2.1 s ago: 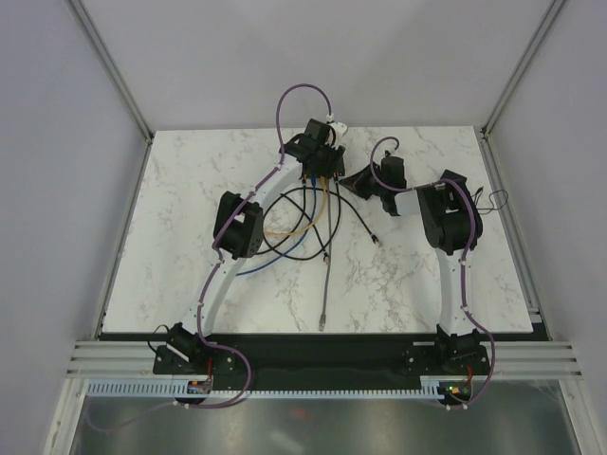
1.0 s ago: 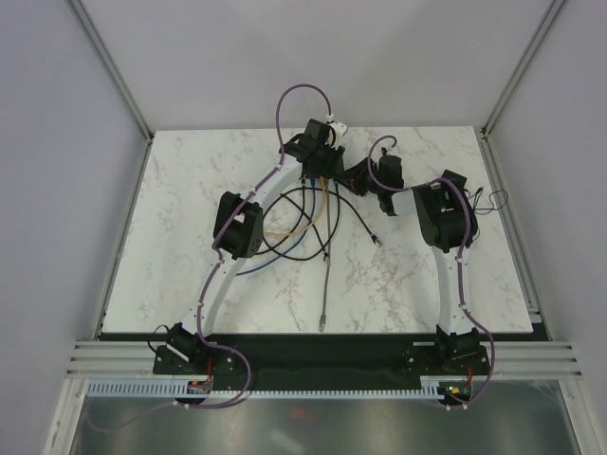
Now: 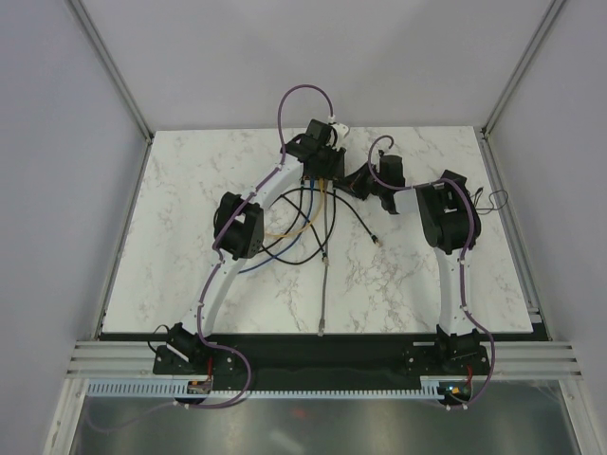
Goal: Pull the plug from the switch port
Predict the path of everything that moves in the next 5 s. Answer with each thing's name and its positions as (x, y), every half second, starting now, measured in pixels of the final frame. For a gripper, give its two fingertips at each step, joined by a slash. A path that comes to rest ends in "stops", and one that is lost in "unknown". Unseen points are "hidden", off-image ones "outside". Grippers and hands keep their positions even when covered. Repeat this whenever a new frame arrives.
long black ethernet cable: (314, 225) (315, 226) (322, 233) (366, 222) (433, 198) (400, 242) (396, 246) stops
gray ethernet cable: (325, 257) (325, 258) (325, 258) (329, 257) (345, 255) stops
looped black ethernet cable: (271, 220) (271, 220) (271, 220) (274, 220) (287, 219) stops
robot's left gripper: (323, 169)/(334, 175) (318, 170)/(332, 179) (289, 170)/(307, 175) (269, 164)/(288, 165) (271, 166)/(291, 167) (288, 161)/(303, 163) (299, 163)/(313, 166) (309, 161)/(323, 165) (310, 164)/(322, 168) stops
robot's right gripper: (336, 186)/(336, 186) (339, 188)/(339, 188) (349, 210)/(349, 210) (452, 153)/(452, 153) outside (495, 179)/(495, 179) (467, 203)/(474, 208) (400, 154)/(419, 162) (341, 173)/(350, 178) (336, 176)/(343, 181) (335, 179)/(339, 183)

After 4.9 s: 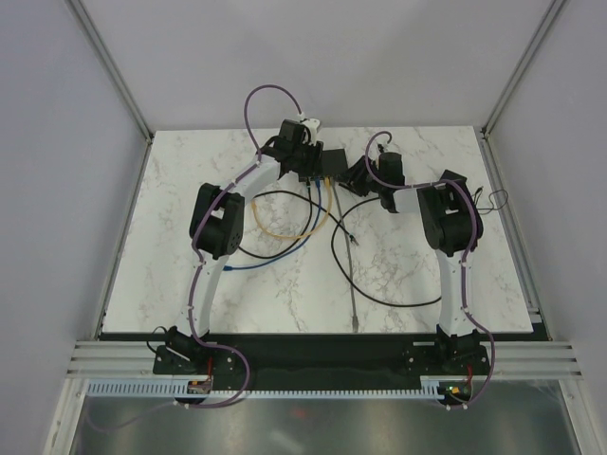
long black ethernet cable: (397, 250) (397, 250) (397, 250) (396, 249) (396, 249) (397, 251) (397, 252) (397, 252) (398, 250) (395, 257) (390, 264)
gray ethernet cable: (348, 255) (348, 255) (347, 254) (347, 254) (347, 253) (349, 260) (350, 272) (354, 275) (392, 236) (407, 233) (402, 244)
robot's left gripper: (310, 168)/(321, 171) (311, 168)/(321, 171) (311, 168)/(321, 171) (312, 169)/(321, 172) (313, 170)/(328, 176) (318, 169)/(332, 175) (320, 170)/(335, 178) (319, 168)/(334, 175) (288, 169)/(304, 172) (286, 165)/(302, 166) (292, 165)/(306, 166)
robot's right gripper: (335, 179)/(340, 183) (333, 178)/(337, 182) (332, 177)/(335, 180) (330, 177)/(332, 180) (330, 179)/(330, 179) (336, 182)/(336, 182) (338, 187)/(338, 187) (342, 199)/(342, 199) (424, 132)/(424, 132) (459, 173)/(459, 173) (442, 172)/(454, 181)

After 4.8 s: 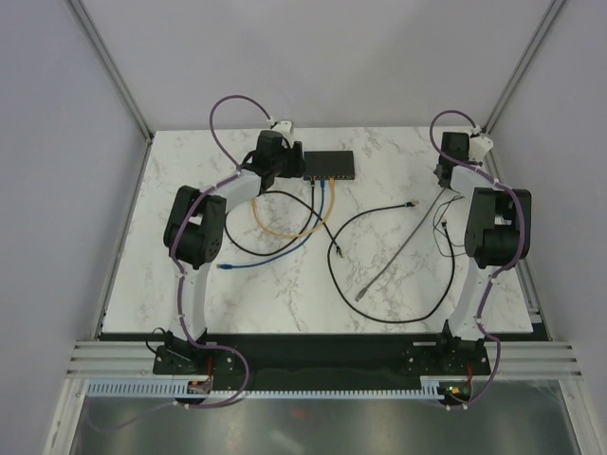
yellow ethernet cable: (296, 215) (296, 215) (296, 215) (296, 215) (296, 215) (295, 213) (295, 213) (296, 214) (301, 219) (325, 212) (411, 199)
robot's left gripper: (290, 165)/(304, 166) (299, 159)/(312, 160) (312, 162)/(323, 164) (314, 167)/(323, 169) (314, 171)/(323, 173) (309, 169)/(322, 173) (313, 164)/(328, 173) (312, 164)/(327, 173) (312, 163)/(327, 172) (270, 164)/(289, 167) (277, 156)/(296, 159)
robot's right gripper: (448, 174)/(459, 182) (385, 165)/(400, 172) (338, 180)/(347, 186) (332, 180)/(337, 184) (332, 178)/(335, 182) (333, 178)/(333, 178) (333, 178)/(333, 178) (333, 179)/(333, 179) (338, 189)/(338, 189) (355, 168)/(355, 168) (473, 174)/(473, 174)

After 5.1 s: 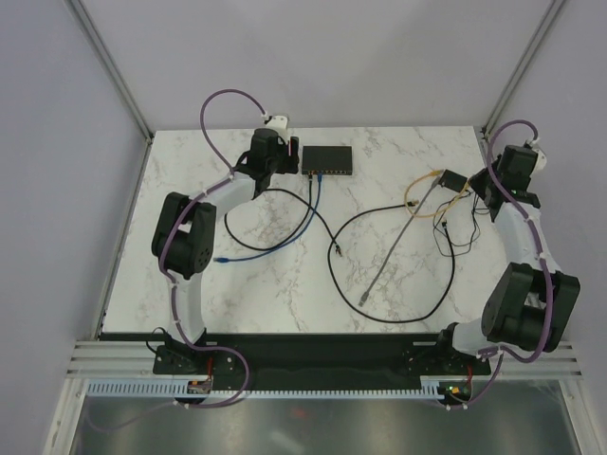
yellow ethernet cable: (432, 196) (421, 206) stops
blue ethernet cable: (281, 232) (281, 232) (281, 232) (281, 232) (281, 232) (281, 232) (281, 231) (281, 231) (282, 231) (295, 237) (357, 228)
robot's left gripper: (278, 157)/(298, 159) (291, 156)/(307, 159) (295, 154)/(310, 157) (296, 161)/(310, 165) (298, 164)/(310, 167) (299, 164)/(311, 168) (304, 160)/(319, 168) (304, 161)/(317, 168) (306, 159)/(319, 167) (300, 166)/(315, 173) (278, 159)/(296, 162)
robot's right gripper: (473, 180)/(473, 180) (441, 187)/(458, 199) (342, 159)/(354, 166) (323, 173)/(328, 178) (321, 173)/(324, 177) (320, 174)/(321, 175) (321, 173)/(321, 174) (321, 173)/(322, 174) (323, 176)/(323, 176) (334, 186)/(335, 187) (389, 159)/(390, 160)

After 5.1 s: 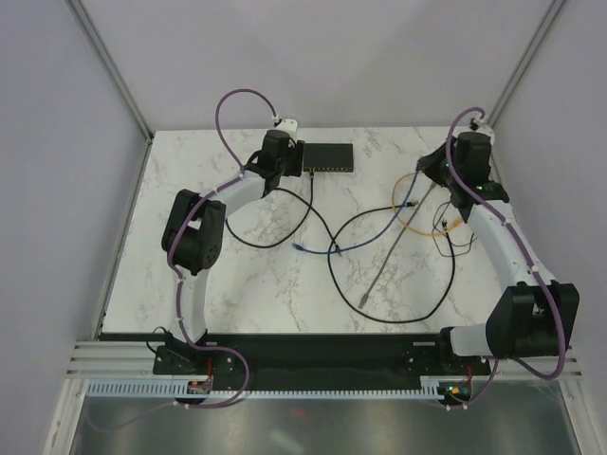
blue ethernet cable: (370, 226) (398, 233) (396, 241) stops
robot's left gripper: (280, 160)/(298, 163) (281, 161)/(299, 164) (284, 155)/(301, 158) (292, 153)/(307, 156) (294, 159)/(307, 160) (302, 166)/(314, 164) (305, 166)/(314, 164) (305, 179)/(314, 177) (306, 158)/(313, 158) (308, 165)/(314, 164) (308, 167)/(314, 166)
robot's right gripper: (420, 161)/(421, 161) (481, 178)/(482, 178) (457, 200)/(471, 210) (354, 145)/(369, 152) (333, 165)/(344, 173) (348, 158)/(363, 164) (338, 150)/(352, 155) (338, 155)/(353, 160) (334, 161)/(343, 165) (320, 176)/(328, 180) (317, 178)/(321, 181)

